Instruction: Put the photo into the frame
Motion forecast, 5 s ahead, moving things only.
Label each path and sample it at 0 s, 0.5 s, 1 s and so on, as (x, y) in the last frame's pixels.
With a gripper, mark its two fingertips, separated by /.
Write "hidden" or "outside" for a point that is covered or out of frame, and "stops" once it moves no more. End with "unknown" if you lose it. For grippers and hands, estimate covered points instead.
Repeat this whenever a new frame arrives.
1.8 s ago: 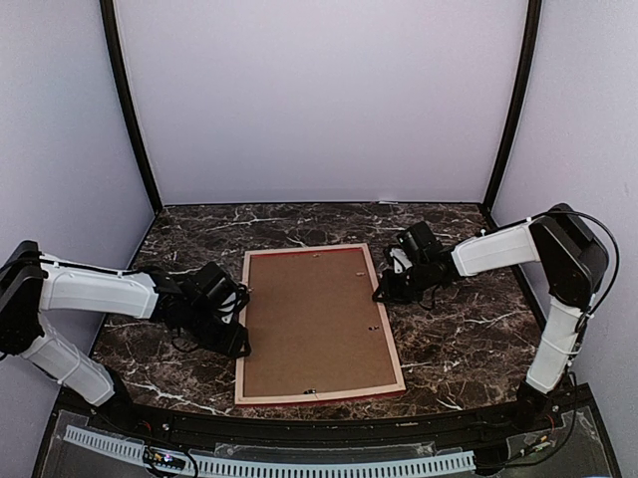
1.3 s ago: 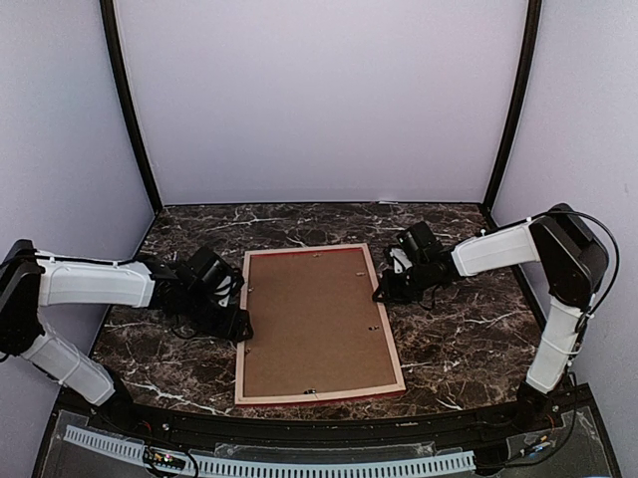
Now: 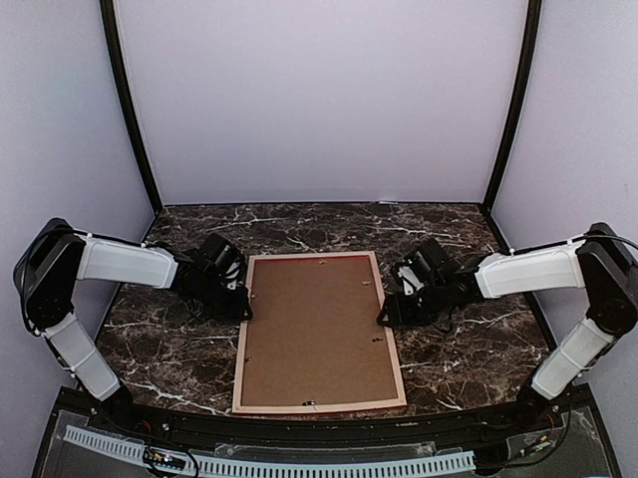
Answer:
robot's right gripper: (378, 321)/(398, 321) (372, 332)/(393, 329) (372, 337)/(393, 331) (376, 340)/(396, 332) (380, 342)/(396, 334) (383, 341)/(394, 335) (387, 330)/(405, 324) (375, 289)/(396, 287) (369, 282)/(390, 282) (373, 286)/(393, 283) (374, 288)/(393, 283)

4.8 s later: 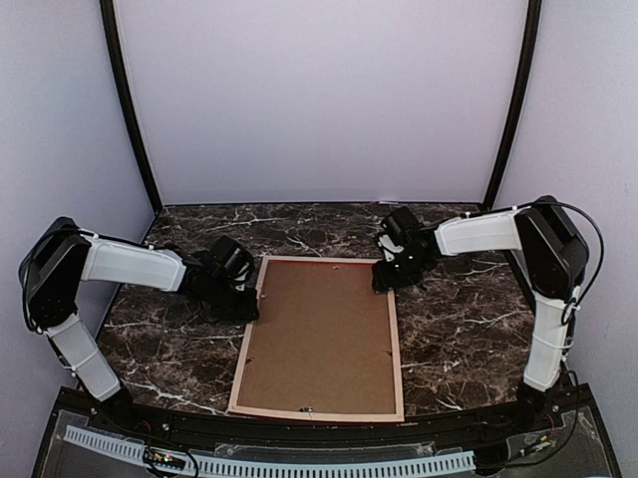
robot's right gripper: (374, 288)/(393, 283) (375, 289)/(394, 283) (382, 291)/(400, 285) stops

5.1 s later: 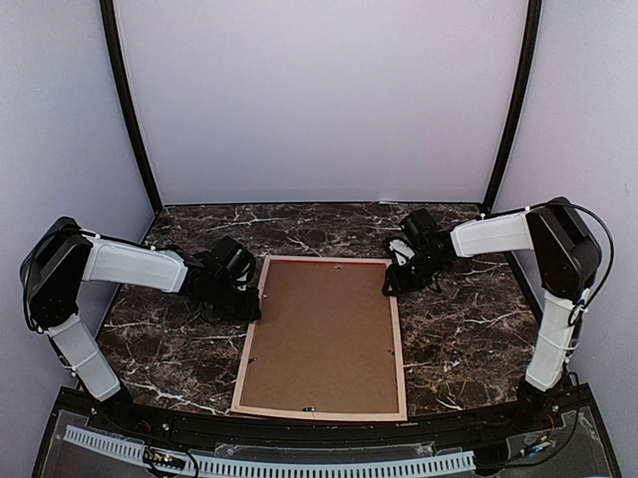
wooden picture frame with brown backing: (324, 337) (325, 336) (325, 336) (325, 336) (325, 335) (323, 334) (319, 334) (324, 328) (329, 320) (329, 321) (333, 327)
robot's left gripper: (253, 317)/(260, 317) (253, 317)/(261, 317) (253, 317)/(261, 316) (251, 319)/(262, 317) (246, 296)/(272, 296) (249, 266)/(275, 270) (253, 269)/(273, 275) (260, 272)/(268, 275) (246, 283)/(254, 284) (233, 319)/(247, 317) (231, 345)/(252, 342)
robot's right gripper: (385, 292)/(397, 290) (387, 290)/(396, 288) (385, 290)/(404, 288) (381, 317)/(398, 315) (387, 308)/(394, 306) (364, 292)/(370, 288) (366, 293)/(380, 283) (385, 296)/(402, 292) (406, 301)/(429, 301) (412, 317)/(433, 320) (417, 308)/(427, 309)

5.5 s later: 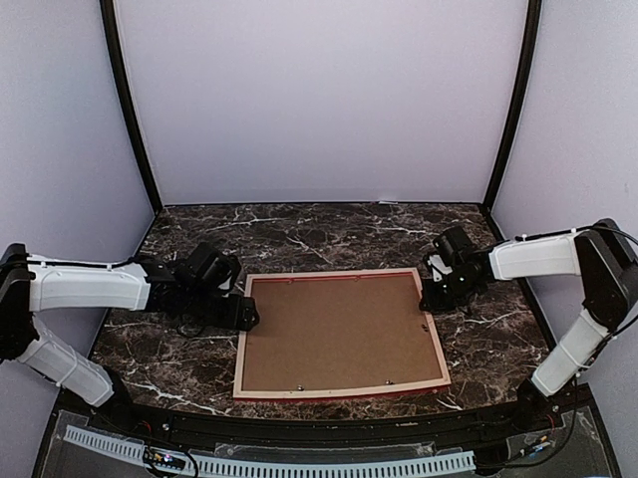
robot's left gripper: (225, 317)/(257, 319) (235, 308)/(264, 311) (241, 315)/(262, 318) (243, 320)/(258, 322) (244, 321)/(254, 322) (243, 321)/(260, 323) (238, 328)/(257, 330) (242, 333)/(254, 333) (244, 331)/(253, 331) stops
robot's right gripper: (421, 307)/(427, 306) (422, 307)/(428, 307) (422, 307)/(428, 307) (422, 307)/(428, 307) (422, 307)/(428, 307) (423, 307)/(428, 307) (423, 307)/(428, 306) (420, 310)/(437, 309) (424, 324)/(443, 324) (422, 325)/(440, 325) (424, 329)/(437, 329)

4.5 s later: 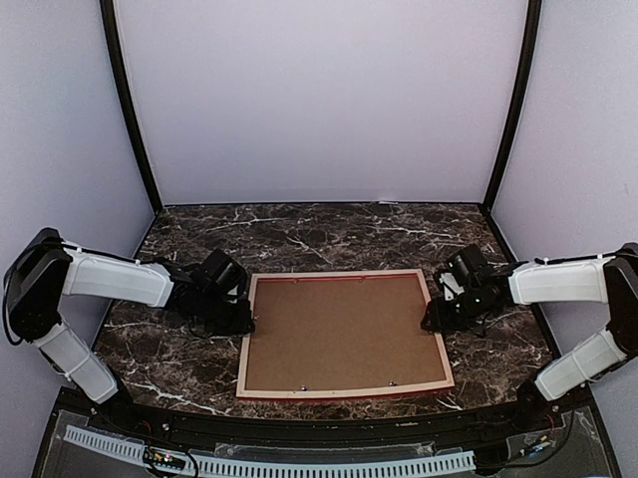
wooden picture frame with brown backing: (342, 332) (341, 333) (336, 334) (328, 334) (322, 331) stops
robot's left gripper: (245, 330)/(253, 329) (244, 327)/(252, 327) (238, 324)/(246, 324) (231, 325)/(238, 325) stops
robot's right gripper: (422, 325)/(440, 325) (424, 329)/(437, 329) (419, 333)/(432, 333) (414, 334)/(424, 334) (409, 328)/(418, 327) (403, 327)/(417, 325) (407, 328)/(417, 327) (407, 326)/(416, 324) (400, 317)/(414, 316) (407, 318)/(421, 317) (410, 321)/(424, 320)

